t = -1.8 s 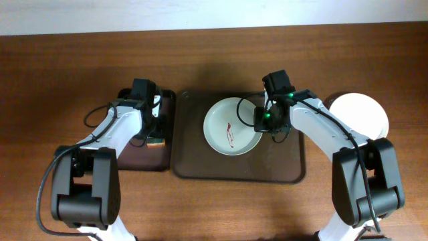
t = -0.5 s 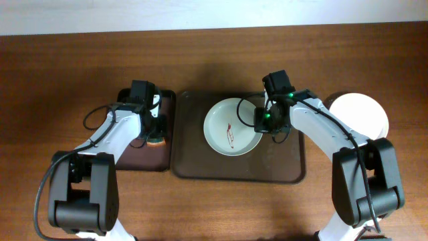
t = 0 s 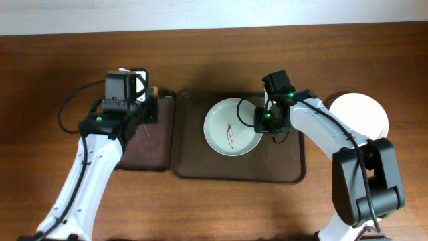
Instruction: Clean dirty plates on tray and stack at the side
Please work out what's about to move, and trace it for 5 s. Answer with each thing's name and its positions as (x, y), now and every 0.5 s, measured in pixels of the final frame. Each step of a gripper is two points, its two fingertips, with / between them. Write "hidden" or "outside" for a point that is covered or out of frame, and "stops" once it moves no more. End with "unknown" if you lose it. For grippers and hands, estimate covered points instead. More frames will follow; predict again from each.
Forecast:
green and orange sponge: (147, 99) (141, 87) (140, 86) (149, 101) (158, 115) (177, 126) (216, 133) (215, 134) (185, 122) (161, 134) (158, 136)
white plate: (233, 127) (233, 127) (233, 127) (229, 130) (226, 133) (223, 135) stops
robot's left gripper: (149, 104)/(149, 104) (140, 89)/(140, 89) (139, 89)/(139, 89) (139, 88)/(139, 88) (149, 118)/(149, 118) (176, 122)/(176, 122) (225, 131)/(225, 131) (223, 139)/(223, 139) (195, 118)/(195, 118) (154, 134)/(164, 135) (160, 129)/(162, 129)
robot's right gripper: (261, 127)/(261, 127) (261, 127)/(261, 127) (261, 127)/(261, 127) (261, 127)/(261, 127) (252, 136)/(252, 136) stops

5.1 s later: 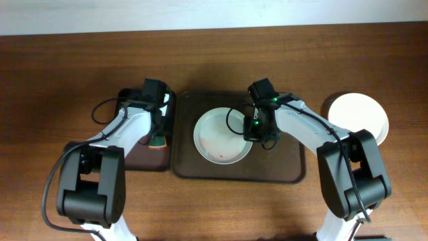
white plate: (223, 135) (223, 135) (225, 131) (233, 123) (235, 121) (221, 133) (221, 133) (222, 132) (223, 127) stops
robot's left gripper: (161, 128)/(161, 128) (157, 141)/(157, 141) (137, 128)/(168, 129) (138, 128)/(169, 129) (138, 128)/(169, 129) (138, 128)/(169, 129) (138, 128)/(169, 129) (138, 129)/(169, 129) (138, 129)/(169, 130) (139, 126)/(168, 127) (146, 136)/(164, 136)
robot's right gripper: (251, 138)/(251, 138) (251, 138)/(251, 138) (257, 125)/(257, 125) (265, 107)/(265, 107) (263, 130)/(263, 130) (235, 130)/(252, 131) (242, 121)/(257, 114) (247, 124)/(247, 124) (246, 138)/(250, 141) (252, 129)/(252, 129) (253, 129)/(253, 129)

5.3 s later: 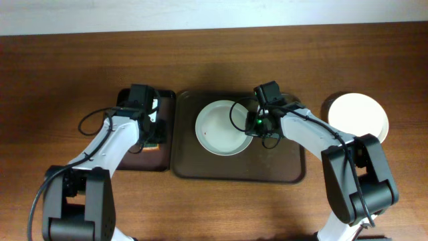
green and orange sponge: (151, 137) (152, 137) (146, 112) (138, 92) (130, 88) (139, 106) (149, 124) (156, 141) (156, 153) (166, 152) (203, 113)
robot's left gripper: (145, 137)/(163, 136) (148, 136)/(157, 135) (150, 121)/(150, 121) (137, 94)/(137, 94) (128, 91)/(128, 91) (122, 88)/(122, 88) (138, 96)/(138, 96) (158, 144)/(158, 144) (159, 159)/(159, 159) (159, 152)/(159, 152) (215, 120)/(215, 120)

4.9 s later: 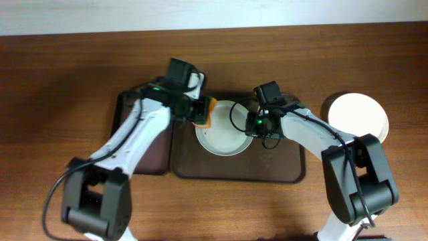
green and orange sponge: (205, 113) (193, 115) (171, 118) (163, 130) (158, 139) stops
white plate: (224, 128) (224, 128) (224, 128) (236, 121) (248, 113) (255, 106) (278, 102) (350, 106) (358, 120) stops
robot's left gripper: (205, 112)/(205, 112) (206, 129)/(206, 129) (171, 115)/(171, 115) (157, 133)/(157, 133) (149, 137)/(169, 138) (149, 137)/(170, 138) (149, 137)/(170, 138) (149, 137)/(170, 138) (142, 133)/(171, 132) (116, 137)/(150, 131) (97, 157)/(138, 155)
robot's right gripper: (253, 130)/(253, 130) (253, 130)/(253, 130) (253, 130)/(253, 130) (258, 122)/(258, 122) (274, 105)/(274, 105) (279, 101)/(279, 101) (303, 100)/(303, 100) (381, 132)/(381, 132) (324, 112)/(345, 127) (297, 118)/(330, 120) (311, 151)/(348, 150)

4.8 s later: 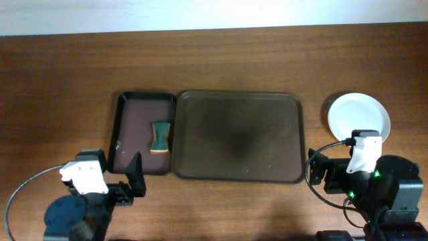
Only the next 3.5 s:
robot's left gripper: (99, 155)/(139, 152) (97, 157)/(138, 155) (97, 157)/(138, 155) (97, 157)/(138, 155) (97, 157)/(138, 155) (103, 162)/(140, 157) (111, 151)/(148, 152) (113, 151)/(150, 153)
robot's right gripper: (310, 150)/(347, 150) (311, 152)/(349, 151) (298, 145)/(335, 137) (291, 150)/(325, 142) stops

